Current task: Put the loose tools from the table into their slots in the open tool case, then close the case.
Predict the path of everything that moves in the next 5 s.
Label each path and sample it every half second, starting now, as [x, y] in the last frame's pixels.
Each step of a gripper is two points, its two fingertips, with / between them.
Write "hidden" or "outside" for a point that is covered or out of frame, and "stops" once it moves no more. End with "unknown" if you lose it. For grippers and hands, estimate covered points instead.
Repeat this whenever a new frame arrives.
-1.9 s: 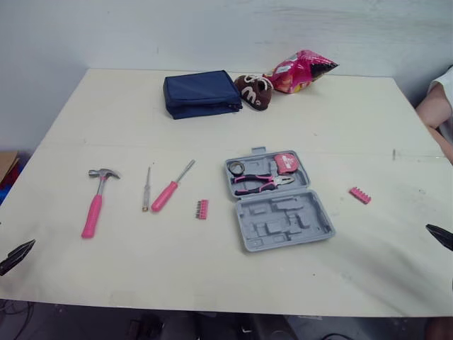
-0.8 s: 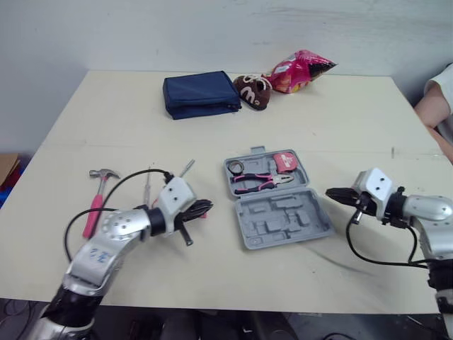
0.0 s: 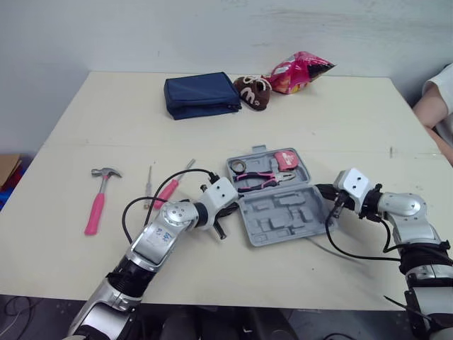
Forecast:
grey tool case: [281, 195] [273, 206] [272, 218] [274, 233] [275, 242] stops
left gripper: [238, 203]/[239, 206] [234, 200]/[235, 203] [218, 204]/[220, 209] [195, 214]/[198, 221] [109, 225]/[120, 237] [6, 223]/[35, 239] [57, 197]/[91, 208] [117, 181]/[149, 185] [136, 187]/[160, 188] [142, 189]/[149, 190] [143, 187]/[149, 188]
right gripper: [314, 187]/[315, 184] [308, 201]/[309, 198] [321, 213]/[323, 208] [347, 224]/[349, 217] [389, 238]/[400, 221] [405, 241]/[427, 209] [351, 225]/[365, 186] [328, 225]/[339, 184] [321, 226]/[334, 183] [317, 226]/[331, 182] [321, 233]/[335, 189]

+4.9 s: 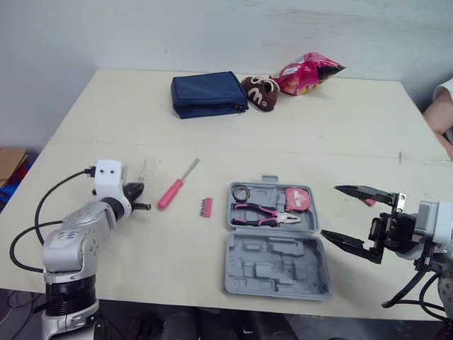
clear tester screwdriver: [139, 183] [168, 195] [197, 208] [227, 220] [256, 233] [268, 238] [268, 239] [269, 235] stops
left gripper: [137, 184]/[144, 186] [166, 196]/[172, 198] [195, 208]/[201, 211] [224, 220]/[229, 224] [253, 232]/[258, 236] [256, 236]/[260, 240] [260, 238]/[264, 243] [265, 229]/[268, 247] [279, 227]/[278, 230] [272, 229]/[272, 232] [273, 232]/[273, 236]
right gripper: [320, 232]/[334, 187] [324, 240]/[338, 196] [329, 249]/[343, 205] [333, 258]/[347, 214] [338, 267]/[351, 222] [339, 271]/[353, 226] [337, 268]/[352, 223] [331, 262]/[346, 217] [319, 251]/[335, 207] [315, 241]/[333, 198] [325, 254]/[341, 211]

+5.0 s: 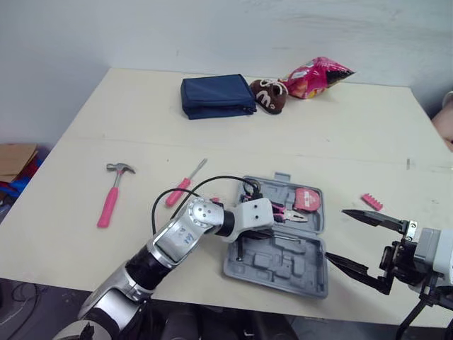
pink-handled hammer: [113, 194] [111, 196] [108, 198] [103, 200] [103, 200] [103, 200] [105, 199] [119, 184] [137, 166] [226, 209] [276, 247]
left gripper: [273, 232]/[273, 236] [249, 231]/[248, 236] [177, 225]/[185, 235] [35, 210]/[65, 230] [0, 216]/[37, 232] [74, 200]/[108, 207] [93, 197]/[124, 199] [112, 183]/[134, 187] [131, 168]/[141, 175] [220, 204]/[221, 218] [268, 239]/[268, 253]
right gripper: [325, 254]/[341, 211] [351, 264]/[369, 223] [366, 270]/[386, 229] outside outside [369, 249]/[391, 212] [330, 249]/[345, 205] [328, 250]/[343, 204] [336, 251]/[352, 206] [355, 264]/[369, 219] [357, 281]/[372, 233]

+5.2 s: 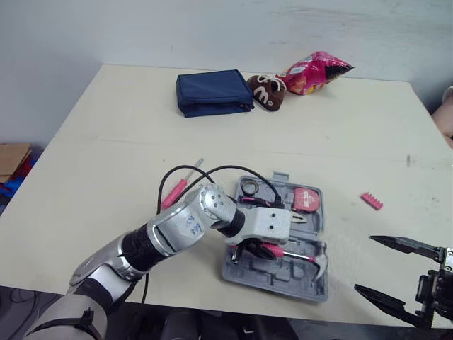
grey tool case: [278, 240] [278, 240] [279, 232] [280, 229] [280, 229] [281, 232] [282, 235] [284, 239] [282, 238] [279, 236] [277, 234]
clear tester screwdriver: [268, 239] hidden hidden [270, 229] [270, 229] [271, 231] [272, 233] [273, 236] [271, 235] [269, 234] [267, 232]
pink-handled hammer: [281, 254] [281, 255] [280, 247] [281, 244] [280, 244] [281, 246] [282, 249] [283, 252] [281, 252] [278, 250] [275, 249]
left gripper: [273, 246]/[275, 258] [273, 247]/[275, 259] [273, 236]/[276, 264] [288, 226]/[286, 237] [287, 235]/[285, 240] [283, 237]/[282, 242] [281, 235]/[279, 241] [279, 234]/[277, 240] [215, 222]/[222, 233] [136, 207]/[154, 223] [84, 197]/[112, 218]
right gripper: [354, 286]/[369, 237] [352, 284]/[369, 237] [356, 288]/[374, 242] [356, 293]/[374, 247] [350, 289]/[369, 244] [349, 282]/[369, 239] [350, 276]/[372, 234] [350, 269]/[374, 228] [373, 267]/[399, 229] [401, 266]/[429, 232] [414, 262]/[442, 230]

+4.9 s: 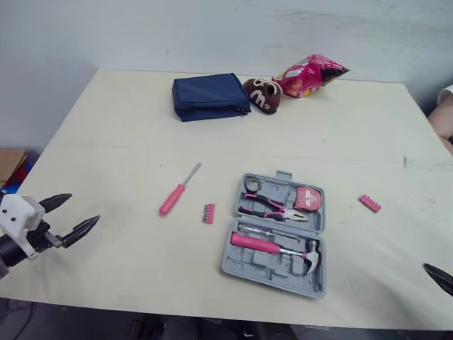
pink screwdriver bit holder: [209, 213] [209, 213] [209, 213] [209, 213] [209, 213] [204, 211] [207, 217] [222, 236] [239, 249] [243, 254] [246, 251]
left gripper: [72, 195]/[100, 216] [132, 205]/[161, 224] [173, 212]/[203, 227] [186, 214]/[215, 223] [196, 214]/[222, 219] [196, 213]/[209, 217] [201, 218]/[206, 224] [216, 230]/[217, 243] [232, 242]/[231, 253] [236, 248]/[235, 257] [239, 246]/[238, 254]
right gripper: [423, 265]/[452, 234] [375, 248]/[399, 213] [346, 239]/[366, 201] [344, 240]/[363, 202] [341, 238]/[360, 198] [343, 237]/[361, 198] [342, 243]/[360, 203] [338, 260]/[352, 217] [337, 280]/[349, 234] [340, 290]/[352, 245] [345, 298]/[356, 253]

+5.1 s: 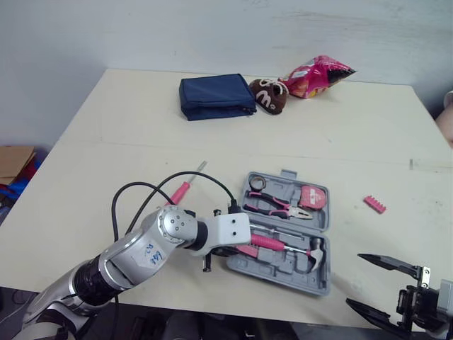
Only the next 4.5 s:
left gripper: [239, 245]/[239, 254] [253, 227]/[253, 247] [251, 235]/[250, 248] [248, 243]/[247, 248] [251, 246]/[250, 250] [245, 240]/[244, 245] [186, 208]/[192, 217] [76, 192]/[101, 208] [101, 179]/[123, 200] [147, 158]/[162, 186]
right gripper: [346, 300]/[357, 255] [343, 301]/[355, 256] [336, 292]/[349, 248] [328, 282]/[342, 240] [323, 270]/[339, 229] [328, 265]/[346, 225] [355, 255]/[379, 217] outside outside [410, 215]/[413, 214]

